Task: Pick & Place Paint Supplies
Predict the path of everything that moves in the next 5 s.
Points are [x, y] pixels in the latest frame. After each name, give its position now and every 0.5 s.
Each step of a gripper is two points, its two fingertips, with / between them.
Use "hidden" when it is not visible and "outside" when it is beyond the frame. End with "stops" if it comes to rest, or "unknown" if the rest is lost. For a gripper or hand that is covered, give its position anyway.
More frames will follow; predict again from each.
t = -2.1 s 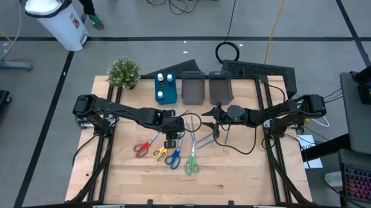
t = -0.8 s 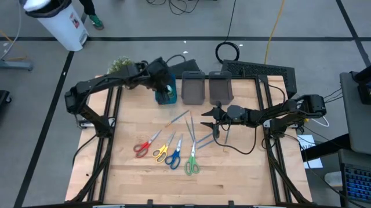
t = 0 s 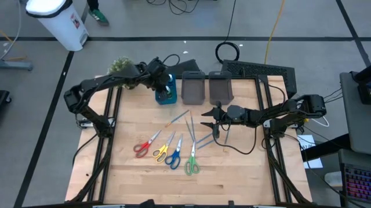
robot's left gripper: [166, 88]/[168, 91] [169, 86]/[171, 90] [168, 88]/[170, 91] [169, 90]/[171, 94] [170, 91]/[171, 94] [170, 94]/[172, 97] [170, 94]/[172, 97] [171, 94]/[173, 99] [170, 92]/[173, 100] [168, 90]/[172, 98] [165, 83]/[169, 92]

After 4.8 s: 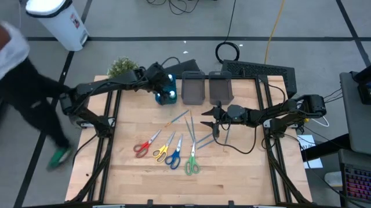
robot's left gripper: [166, 85]/[170, 94] [165, 84]/[169, 93] [166, 86]/[170, 95] [171, 82]/[175, 91] [176, 75]/[180, 84] [177, 72]/[182, 81] stops

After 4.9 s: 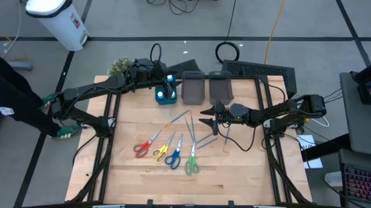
robot's left gripper: [177, 72]/[182, 81] [177, 72]/[182, 81] [177, 72]/[182, 81] [177, 72]/[182, 81] [177, 72]/[182, 81] [177, 72]/[182, 81] [179, 70]/[184, 79] [171, 116]/[172, 126] [145, 147]/[148, 157] [143, 154]/[144, 163] [140, 150]/[142, 159]

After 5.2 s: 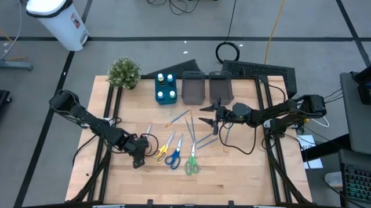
red-handled scissors: [143, 143] [146, 144] [151, 146] [153, 147] [153, 147] [154, 147] [157, 144] [166, 132] [175, 120] [182, 109] [184, 100]
robot's left gripper: [140, 150]/[142, 157] [139, 154]/[139, 154] [140, 153]/[140, 153] [147, 147]/[147, 148] [144, 147]/[145, 153] [144, 150]/[144, 152] [140, 146]/[141, 149] [146, 143]/[147, 145] [167, 128]/[168, 131] [180, 107]/[181, 109] [183, 97]/[184, 100]
robot's right gripper: [198, 118]/[199, 110] [198, 118]/[199, 110] [198, 117]/[199, 110] [198, 117]/[199, 110] [198, 117]/[199, 110] [198, 118]/[199, 110] [198, 117]/[199, 110] [198, 117]/[199, 110] [198, 117]/[199, 110] [198, 116]/[199, 109] [198, 104]/[201, 96]

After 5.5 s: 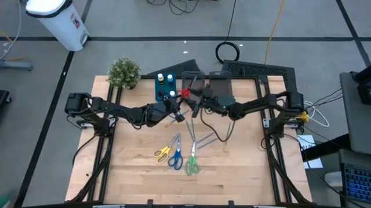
red-handled scissors: [187, 91] [189, 86] [192, 82] [192, 82] [192, 87] [192, 89] [192, 91] [190, 90] [190, 89] [192, 91] [192, 92]
robot's left gripper: [182, 95]/[184, 97] [182, 96]/[183, 98] [183, 99]/[187, 106] [177, 99]/[182, 110] stops
robot's right gripper: [183, 97]/[187, 90] [182, 93]/[183, 91] [183, 93]/[184, 92] [193, 81]/[193, 80] [191, 91]/[191, 90] [191, 94]/[191, 93] [192, 95]/[192, 94] [188, 90]/[190, 87] [186, 90]/[188, 86] stops

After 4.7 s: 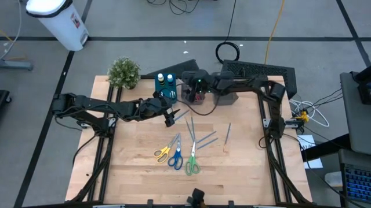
yellow-handled scissors: [165, 151] [165, 151] [165, 151] [165, 151] [165, 151] [165, 151] [165, 151] [163, 151] [155, 150] stops
robot's left gripper: [175, 99]/[180, 109] [175, 100]/[180, 110] [176, 101]/[180, 111] [177, 104]/[181, 114] [178, 108]/[182, 119] [163, 139]/[163, 149] [160, 154]/[159, 165] [149, 154]/[149, 164] [144, 147]/[146, 157] [146, 139]/[149, 149] [146, 141]/[147, 151]
robot's right gripper: [183, 90]/[186, 84] [184, 88]/[187, 84] [185, 87]/[187, 83] [192, 101]/[193, 96] [201, 121]/[201, 116] [205, 123]/[205, 118] stops

